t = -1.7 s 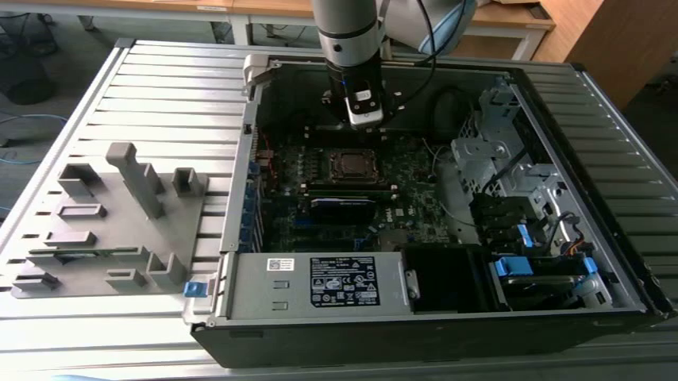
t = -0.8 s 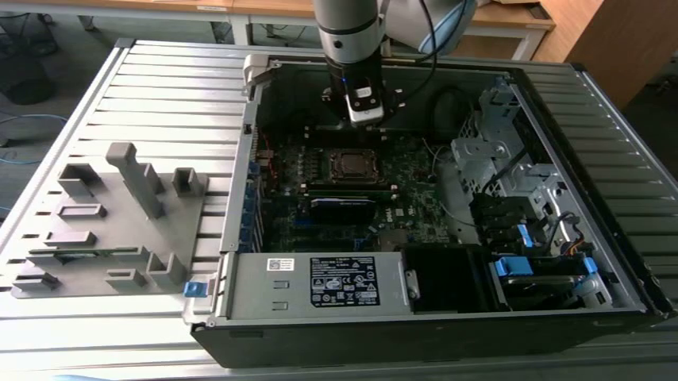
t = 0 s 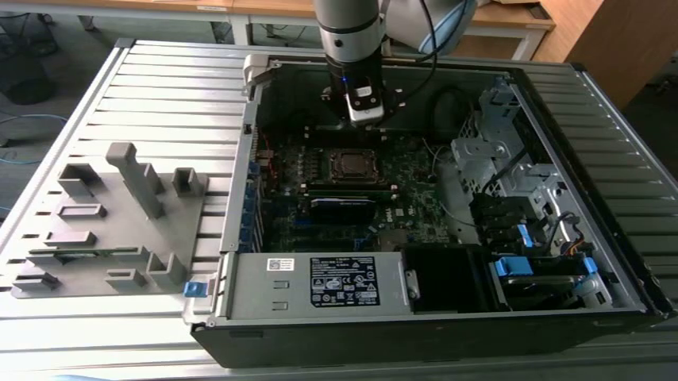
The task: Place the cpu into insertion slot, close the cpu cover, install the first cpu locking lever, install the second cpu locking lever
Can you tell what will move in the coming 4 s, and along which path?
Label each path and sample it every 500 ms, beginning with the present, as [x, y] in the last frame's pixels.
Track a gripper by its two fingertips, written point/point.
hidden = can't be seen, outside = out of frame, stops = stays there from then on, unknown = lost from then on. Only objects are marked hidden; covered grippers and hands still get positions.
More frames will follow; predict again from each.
gripper: [367, 136]/[367, 136] [364, 138]/[364, 138] [359, 141]/[359, 140] [354, 142]/[354, 142] stops

